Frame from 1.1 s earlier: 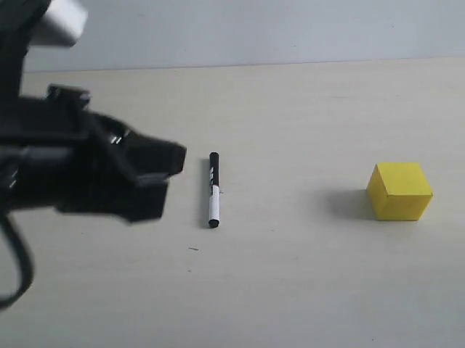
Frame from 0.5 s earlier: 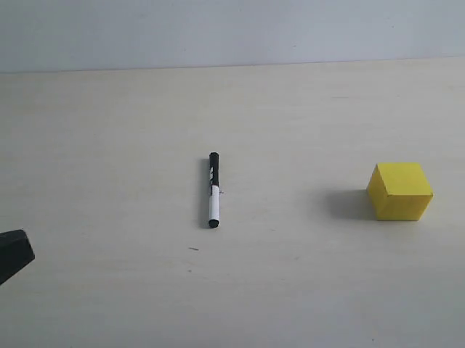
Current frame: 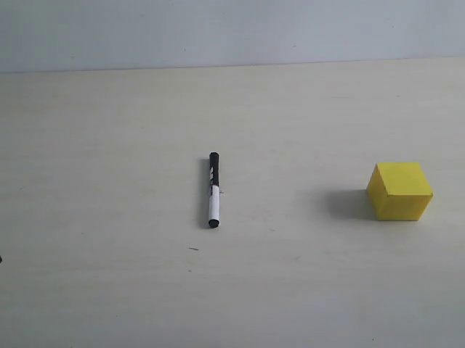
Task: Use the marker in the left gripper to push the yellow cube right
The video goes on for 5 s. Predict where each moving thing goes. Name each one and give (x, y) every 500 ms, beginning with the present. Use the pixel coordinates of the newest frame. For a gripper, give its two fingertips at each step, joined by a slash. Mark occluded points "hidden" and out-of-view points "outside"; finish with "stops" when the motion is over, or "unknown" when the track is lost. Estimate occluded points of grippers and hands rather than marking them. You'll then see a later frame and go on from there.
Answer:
robot's left gripper: outside outside outside/(0, 285) (15, 321)/(15, 321) (9, 305)/(10, 305) (9, 304)/(9, 305) (9, 304)/(9, 305) outside outside outside outside

